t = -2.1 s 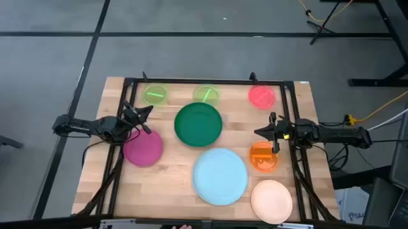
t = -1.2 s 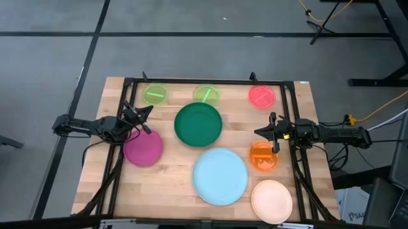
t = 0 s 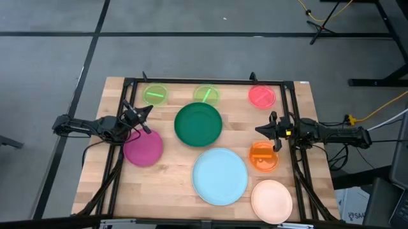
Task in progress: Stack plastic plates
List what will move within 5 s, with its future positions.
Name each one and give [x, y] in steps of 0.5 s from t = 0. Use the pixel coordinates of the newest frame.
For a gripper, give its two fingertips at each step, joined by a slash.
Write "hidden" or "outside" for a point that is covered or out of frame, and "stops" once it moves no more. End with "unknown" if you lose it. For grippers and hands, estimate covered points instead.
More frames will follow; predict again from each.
robot's left gripper: [153, 106]/[153, 106] [157, 111]/[157, 112] [159, 118]/[159, 118] [162, 117]/[162, 117] [164, 117]/[165, 117] [166, 118]/[166, 118] [168, 118]/[168, 118] [170, 119]/[170, 119] [172, 119]/[172, 120] stops
robot's right gripper: [255, 129]/[255, 129] [253, 126]/[253, 126] [249, 123]/[249, 123] [240, 115]/[240, 115] [229, 107]/[229, 106] [220, 107]/[225, 102] [219, 107]/[224, 103] [219, 119]/[223, 115] [217, 122]/[222, 118] [220, 119]/[220, 119] [218, 113]/[218, 113]

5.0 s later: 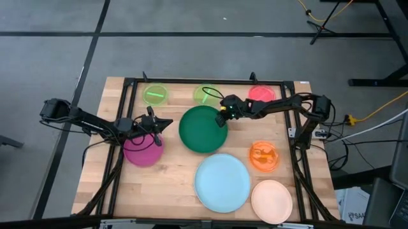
dark green plate: [203, 129] [205, 130] [218, 152] [223, 170] [224, 180] [222, 179] [222, 179] [222, 179] [222, 179] [222, 179] [219, 173]
robot's left gripper: [173, 121]/[173, 121] [174, 122]/[174, 122] [174, 122]/[174, 122] [174, 122]/[174, 122] [174, 129]/[174, 129] [175, 132]/[175, 132] [183, 140]/[183, 141] [189, 144]/[189, 145] [186, 154]/[186, 155] stops
robot's right gripper: [218, 113]/[218, 113] [218, 110]/[218, 110] [224, 127]/[224, 127] [225, 147]/[225, 147] [223, 155]/[223, 155] [221, 152]/[222, 149] [226, 161]/[226, 155] [240, 194]/[241, 187] [240, 224]/[240, 216] [239, 221]/[238, 213] [233, 212]/[233, 204]

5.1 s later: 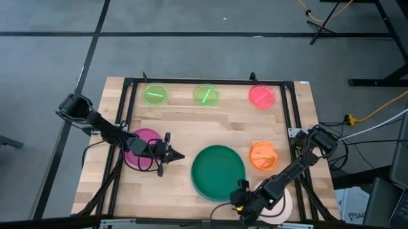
dark green plate: [218, 172] [211, 159] stops
light blue plate: [218, 175] [211, 162] stops
robot's left gripper: [185, 157]/[185, 157] [185, 157]/[185, 157] [184, 159]/[184, 159] [184, 159]/[184, 159] [183, 160]/[183, 160] [183, 160]/[183, 160] [183, 160]/[183, 161] [183, 143]/[183, 149] [160, 154]/[161, 160] [154, 156]/[156, 162] [154, 155]/[155, 161]
robot's right gripper: [232, 208]/[232, 200] [224, 194]/[225, 186] [232, 184]/[233, 176] [246, 166]/[248, 159] [258, 176]/[260, 169] [271, 187]/[273, 180] [274, 188]/[276, 182] [249, 174]/[252, 167] [235, 166]/[238, 160] stops

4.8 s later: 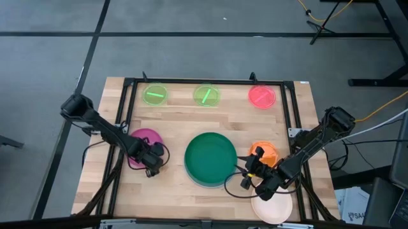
magenta plate: [144, 147] [147, 142] [153, 140] [164, 142] [183, 146] [202, 150] [207, 152] stops
robot's left gripper: [154, 156]/[155, 163] [154, 156]/[154, 159] [153, 154]/[153, 155] [161, 154]/[161, 155] [176, 156]/[176, 157] [192, 167]/[192, 167] [199, 169]/[199, 169] [200, 168]/[199, 169] [196, 169]/[195, 174] [194, 173]/[193, 178] [193, 171]/[192, 177]
robot's right gripper: [234, 164]/[237, 157] [234, 165]/[237, 158] [233, 166]/[236, 159] [233, 166]/[236, 160] [233, 166]/[236, 160] [233, 166]/[236, 160] [233, 166]/[236, 159] [233, 166]/[236, 159] [233, 167]/[236, 160] [236, 175]/[237, 168] [254, 180]/[256, 173]

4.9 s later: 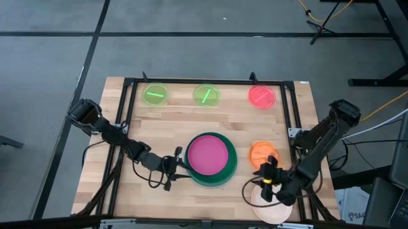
pale pink plate: [272, 202] [272, 202] [272, 202] [272, 202] [272, 202] [271, 202] [263, 200] [248, 192] [232, 183] [217, 168] [208, 153]
robot's right gripper: [251, 181]/[253, 174] [259, 184]/[261, 177] [266, 189]/[268, 182] [274, 187]/[276, 180] [274, 186]/[276, 180] [274, 184]/[274, 183] [271, 185]/[271, 185] [261, 182]/[261, 182] [243, 177]/[243, 177] [229, 154]/[229, 154] [221, 142]/[221, 142]

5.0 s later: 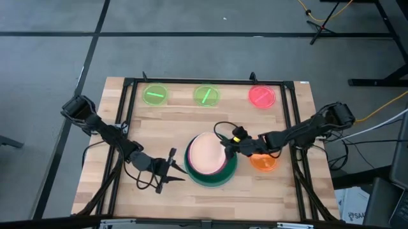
robot's right gripper: [221, 142]/[221, 142] [221, 147]/[221, 147] [220, 148]/[222, 145] [228, 147]/[230, 144] [252, 149]/[255, 146] [261, 148]/[264, 145] [263, 149]/[265, 145] [265, 142]/[268, 139] [266, 147]/[268, 143] stops

